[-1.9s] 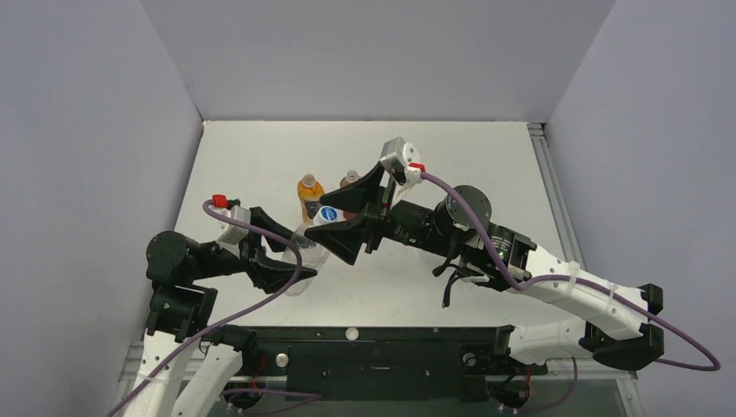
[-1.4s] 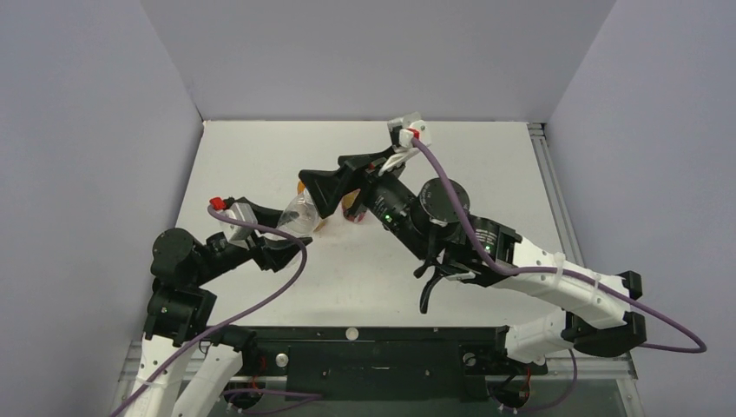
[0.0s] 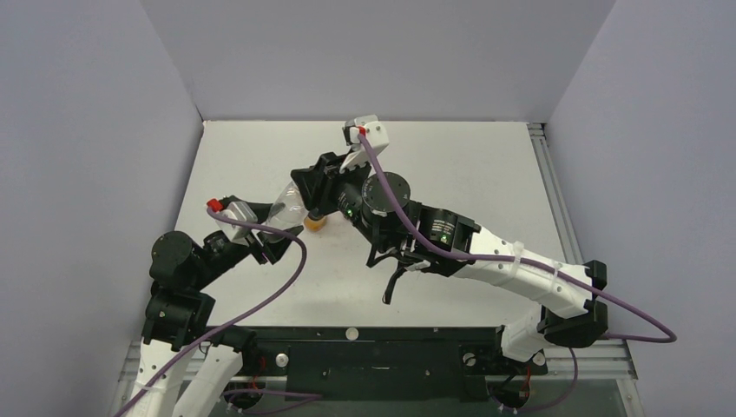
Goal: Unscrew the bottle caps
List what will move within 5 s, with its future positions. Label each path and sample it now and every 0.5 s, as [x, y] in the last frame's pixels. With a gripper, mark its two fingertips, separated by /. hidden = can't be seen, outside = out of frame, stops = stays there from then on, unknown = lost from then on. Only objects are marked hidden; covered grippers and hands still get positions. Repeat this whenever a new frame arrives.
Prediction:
clear plastic bottle: [286, 213] [307, 243] [305, 234] [284, 216] [285, 213] [284, 214] [287, 216] [299, 232] [302, 240] [292, 219] [282, 209]
blue and white bottle cap: hidden [322, 198] [326, 197] hidden [306, 176] [305, 175] [306, 176] [312, 187] [317, 196] hidden hidden
robot's left gripper: [287, 206]/[302, 223] [312, 230]/[317, 251] [312, 226]/[318, 248] [291, 209]/[305, 228] [288, 206]/[302, 224] [288, 205]/[302, 222] [289, 207]/[303, 224] [307, 226]/[314, 246] [309, 227]/[315, 247] [300, 209]/[311, 228] [286, 198]/[301, 216]
robot's right gripper: [295, 173]/[308, 169] [308, 200]/[316, 189] [301, 208]/[327, 182] [285, 182]/[325, 170] [296, 178]/[324, 172] [289, 181]/[316, 175] [293, 179]/[307, 175] [301, 200]/[311, 190] [293, 220]/[315, 187] [276, 178]/[316, 151] [278, 173]/[310, 163]

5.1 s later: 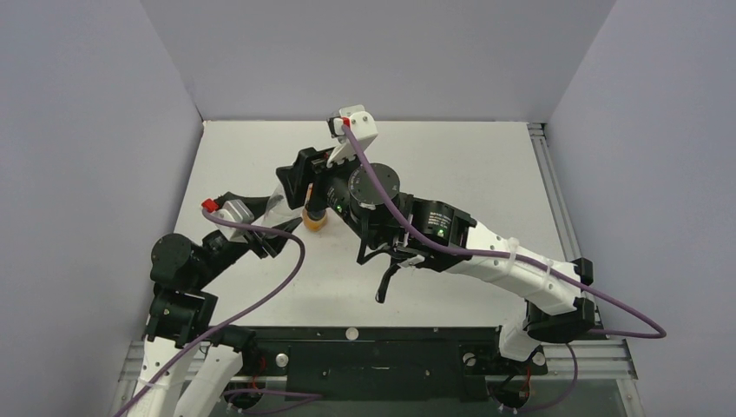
clear plastic bottle: [279, 207] [282, 207] [300, 233] [305, 246] [303, 243] [291, 213] [284, 208] [285, 208] [289, 210] [297, 221] [303, 231]
blue and white bottle cap: hidden hidden [317, 194] [316, 204] [315, 200] [301, 174] [297, 166] hidden hidden hidden [315, 185]
robot's left gripper: [285, 197]/[300, 215] [283, 197]/[299, 214] [310, 226]/[316, 247] [314, 238]/[316, 261] [314, 237]/[316, 260] [298, 206]/[309, 226] [291, 200]/[305, 218] [291, 201]/[305, 219] [291, 201]/[305, 219] [293, 203]/[306, 220] [315, 230]/[319, 251]
robot's right gripper: [279, 171]/[304, 163] [286, 164]/[300, 160] [305, 196]/[313, 185] [306, 211]/[312, 198] [305, 212]/[313, 195] [294, 185]/[334, 162] [276, 174]/[316, 159] [287, 161]/[307, 155] [282, 165]/[307, 157] [289, 167]/[302, 162] [311, 193]/[318, 182]

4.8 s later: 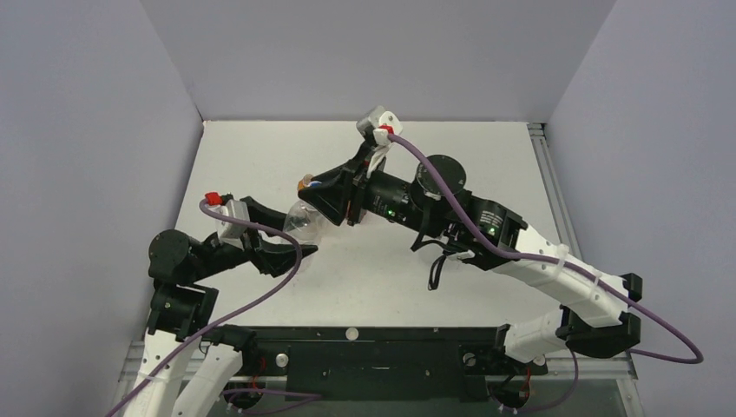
clear plastic bottle: [302, 229] [305, 236] [307, 242] [308, 246] [308, 244] [307, 241] [307, 240] [306, 239] [305, 239] [329, 226] [386, 195]
blue and white bottle cap: [315, 185] hidden hidden hidden hidden hidden [468, 248] hidden hidden hidden [468, 248]
robot's left gripper: [309, 221]/[316, 242] [317, 240]/[319, 261] [315, 241]/[317, 264] [315, 238]/[318, 261] [314, 236]/[318, 259] [314, 235]/[318, 257] [314, 232]/[318, 254] [314, 230]/[318, 252] [313, 231]/[317, 253] [309, 212]/[322, 246] [282, 207]/[310, 227]
robot's right gripper: [301, 190]/[310, 180] [347, 166]/[353, 155] [467, 192]/[477, 196] [472, 223]/[481, 228] [467, 244]/[476, 250] [465, 230]/[482, 243] [447, 154]/[467, 163] [308, 220]/[329, 191] [300, 209]/[308, 198] [323, 191]/[333, 183] [381, 162]/[393, 159]

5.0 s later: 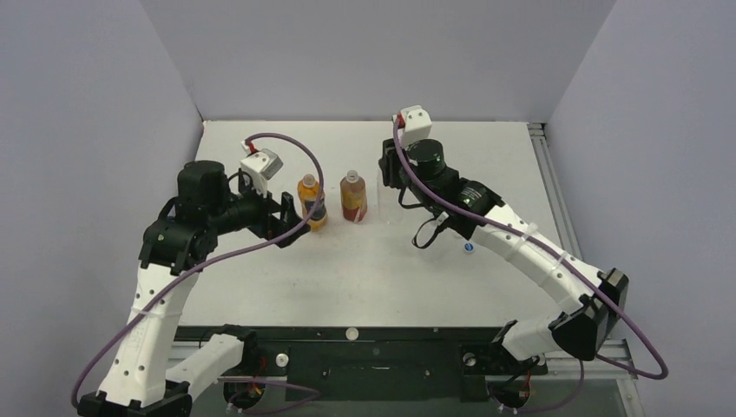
clear bottle with white cap: [432, 237] [432, 237] [432, 237] [432, 237] [432, 237] [432, 237] [432, 237] [432, 237] [421, 239] [386, 243] [352, 247]
robot's left gripper: [281, 207]/[309, 226] [251, 207]/[286, 222] [239, 207]/[275, 219] [241, 210]/[277, 223] [241, 213]/[276, 225] [244, 214]/[278, 226] [255, 215]/[287, 228] [258, 220]/[289, 235] [265, 226]/[292, 245] [265, 234]/[290, 257] [279, 247]/[298, 275]
robot's right gripper: [382, 162]/[394, 159] [390, 150]/[401, 149] [394, 158]/[405, 158] [396, 159]/[407, 160] [389, 157]/[416, 159] [392, 150]/[426, 152] [413, 186]/[450, 187] [419, 220]/[443, 219] [425, 218]/[445, 217] [423, 219]/[435, 218] [368, 220]/[381, 215]

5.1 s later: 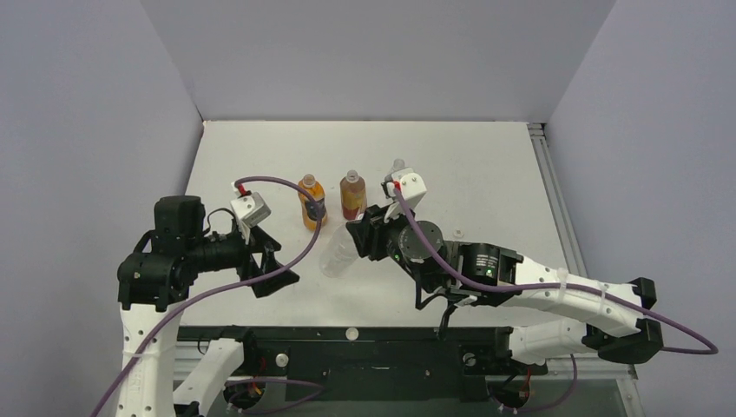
clear bottle with white cap: [343, 248] [330, 245] [327, 242] [329, 240] [324, 236] [321, 231] [319, 227] [316, 222] [314, 211] [315, 211] [322, 225]
robot's left gripper: [281, 247]/[299, 276] [287, 239]/[303, 270] [300, 238]/[309, 273] [314, 235]/[320, 269] [316, 224]/[324, 254] [320, 232]/[326, 256] [318, 230]/[326, 257] [319, 231]/[324, 244] [316, 224]/[322, 238] [315, 222]/[322, 236] [331, 237]/[333, 252]
robot's right gripper: [350, 222]/[363, 217] [330, 224]/[343, 218] [337, 214]/[350, 208] [340, 204]/[352, 199] [333, 203]/[344, 199] [330, 199]/[341, 194] [329, 194]/[340, 191] [323, 190]/[356, 182] [325, 172]/[350, 169] [325, 170]/[337, 168] [333, 184]/[341, 176]

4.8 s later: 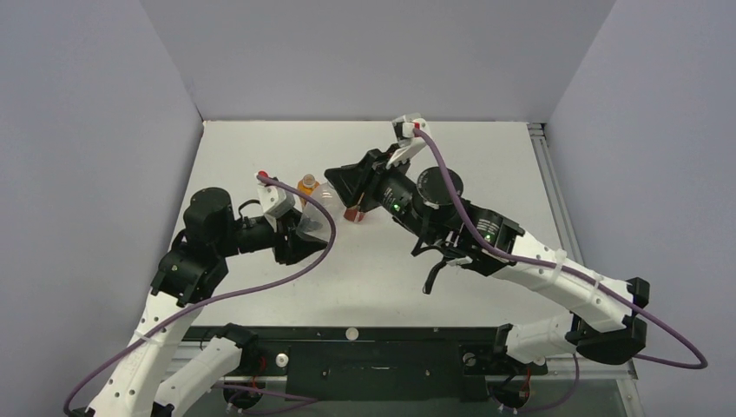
clear bottle with white cap: [319, 214] [328, 242] [320, 207] [313, 202] stops
robot's left gripper: [323, 228]/[328, 241] [332, 252]/[329, 268] [321, 215]/[327, 230] [309, 204]/[318, 218] stops
robot's right gripper: [327, 173]/[338, 169] [344, 209]/[348, 194] [332, 182]/[361, 160] [320, 158]/[355, 150] [321, 161]/[350, 155] [325, 161]/[342, 158] [324, 159]/[343, 156] [324, 159]/[340, 156] [331, 150]/[353, 148] [328, 153]/[351, 150] [325, 156]/[344, 153]

